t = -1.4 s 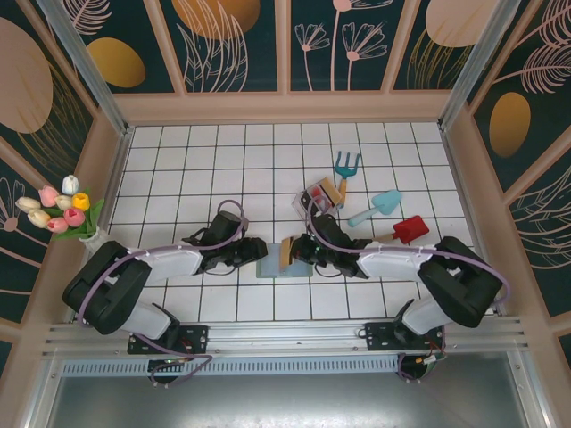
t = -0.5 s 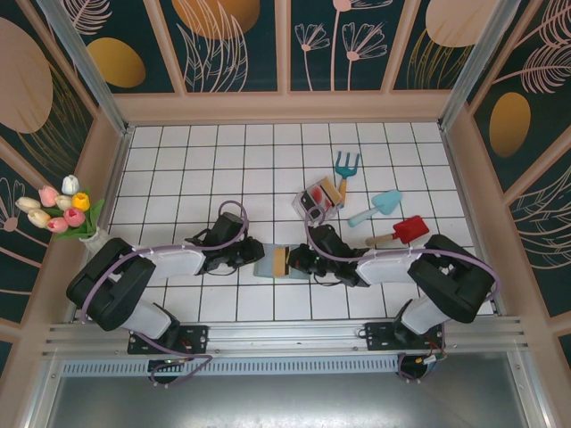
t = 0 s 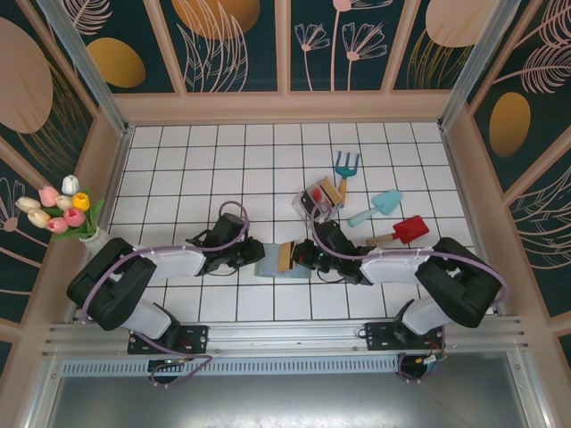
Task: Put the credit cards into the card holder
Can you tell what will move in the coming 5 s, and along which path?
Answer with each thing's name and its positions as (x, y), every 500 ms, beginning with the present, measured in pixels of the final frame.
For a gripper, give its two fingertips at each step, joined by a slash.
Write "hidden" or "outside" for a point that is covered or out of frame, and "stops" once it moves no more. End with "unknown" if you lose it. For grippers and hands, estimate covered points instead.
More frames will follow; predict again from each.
gold credit card with black stripe: (287, 256) (281, 256) (274, 257) stops
robot's left gripper: (259, 255)/(264, 253) (259, 255)/(263, 253) (259, 255)/(264, 253) (259, 255)/(266, 252) (251, 256)/(262, 252) (246, 257)/(260, 252) (248, 256)/(263, 251) (249, 256)/(264, 251) (250, 255)/(264, 250) (274, 216)/(290, 210) (288, 209)/(303, 203)
robot's right gripper: (294, 254)/(294, 254) (287, 256)/(287, 257) (288, 257)/(288, 257) (277, 255)/(278, 256) (287, 244)/(299, 247) (311, 243)/(327, 246) (307, 250)/(325, 252) (309, 256)/(324, 257) (313, 251)/(328, 252) (333, 191)/(344, 193) (325, 189)/(335, 188)

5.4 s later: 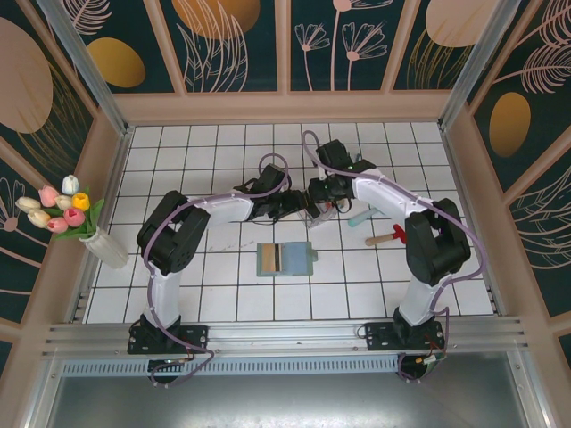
robot's right gripper: (315, 195)/(323, 193) (310, 204)/(318, 202) (312, 205)/(321, 203) (313, 204)/(317, 202) (313, 204)/(318, 202) (315, 201)/(319, 200) (317, 198)/(318, 198) (332, 185)/(345, 183) (331, 191)/(343, 188) (332, 188)/(339, 186) (334, 186)/(338, 185)

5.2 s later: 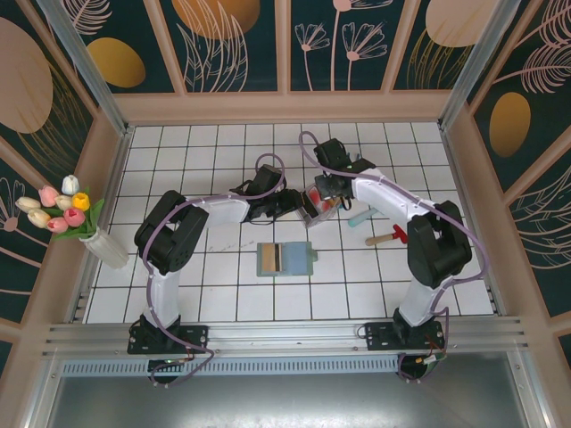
gold credit card with black stripe: (328, 193) (327, 175) (305, 179) (304, 179) (307, 181) (304, 190) (296, 201) (277, 244) (277, 252) stops
robot's left gripper: (289, 207)/(299, 203) (280, 197)/(295, 188) (300, 181)/(302, 173) (302, 179)/(302, 176) (302, 182)/(302, 179) (296, 192)/(297, 189) (294, 196)/(294, 195) (270, 246)/(271, 246) (275, 254)/(275, 254) (277, 256)/(277, 255) (282, 255)/(283, 255)
robot's right gripper: (332, 185)/(333, 185) (331, 177)/(331, 177) (313, 181)/(314, 181) (314, 181)/(314, 181) (316, 182)/(317, 182) (313, 192)/(313, 192) (309, 197)/(312, 200) (309, 243)/(327, 250) (305, 251)/(323, 255) (315, 254)/(316, 254) (314, 254)/(315, 254)

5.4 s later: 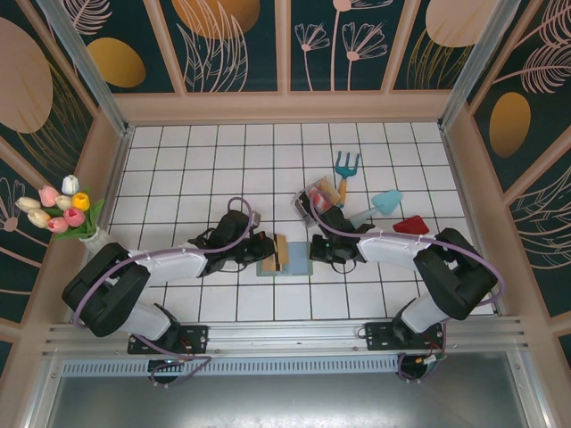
gold credit card with black stripe: (278, 250) (281, 254) (285, 255) (288, 256) (285, 257) (284, 258) (286, 257) (294, 257) stops
robot's left gripper: (275, 249)/(276, 249) (276, 254)/(276, 254) (281, 256)/(281, 256) (282, 258)/(282, 257) (278, 258)/(279, 257) (276, 259)/(276, 259) (280, 258)/(280, 258) (283, 258)/(286, 258) (289, 261)/(295, 259) (275, 249)/(290, 248) (244, 259)/(262, 254)

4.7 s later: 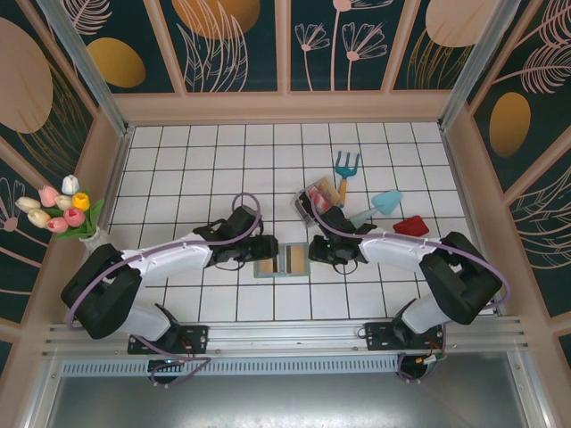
green folding card holder: (282, 259) (282, 259) (283, 259) (291, 258) (297, 259) stops
robot's left gripper: (258, 252)/(275, 249) (249, 258)/(265, 253) (258, 255)/(269, 252) (273, 248)/(280, 246) (297, 256)/(306, 253) (296, 255)/(305, 252) (296, 255)/(305, 252) (296, 255)/(305, 252) (296, 255)/(305, 252) (292, 253)/(303, 250) (278, 253)/(290, 252)

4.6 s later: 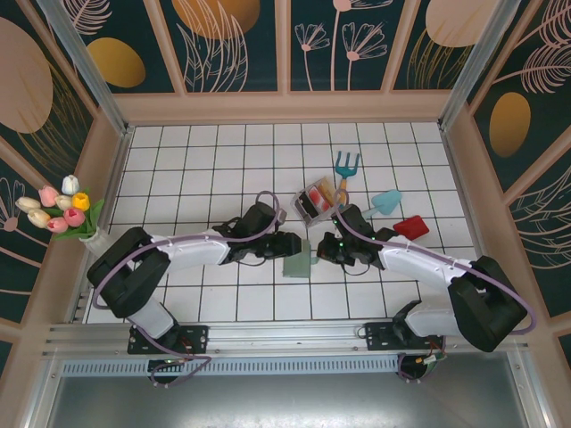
robot's left gripper: (289, 250)/(300, 248) (278, 255)/(290, 253) (280, 254)/(290, 253) (282, 254)/(291, 253) stops
robot's right gripper: (320, 253)/(320, 253) (316, 250)/(316, 250) (307, 251)/(308, 252) (302, 251)/(302, 251) (300, 251)/(301, 251) (300, 253)/(301, 253) (301, 256)/(301, 256) (300, 253)/(301, 253) (294, 243)/(303, 244) (303, 252)/(313, 252) (309, 252)/(310, 252)

